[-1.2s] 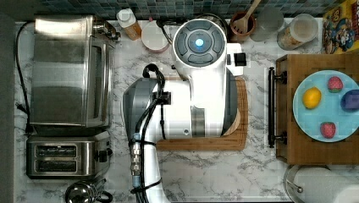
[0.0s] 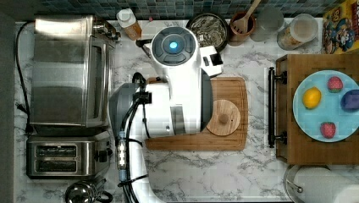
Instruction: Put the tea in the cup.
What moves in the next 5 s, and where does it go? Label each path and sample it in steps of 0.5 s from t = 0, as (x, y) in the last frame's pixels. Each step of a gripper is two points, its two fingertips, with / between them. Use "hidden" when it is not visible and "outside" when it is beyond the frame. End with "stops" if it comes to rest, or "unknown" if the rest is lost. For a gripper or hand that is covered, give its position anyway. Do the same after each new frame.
gripper: (188, 90)/(183, 87) (173, 112)/(168, 110) (170, 116)/(166, 115) (169, 110)/(164, 108) (169, 110)/(162, 108) (177, 113)/(155, 107) (178, 118)/(155, 112) stops

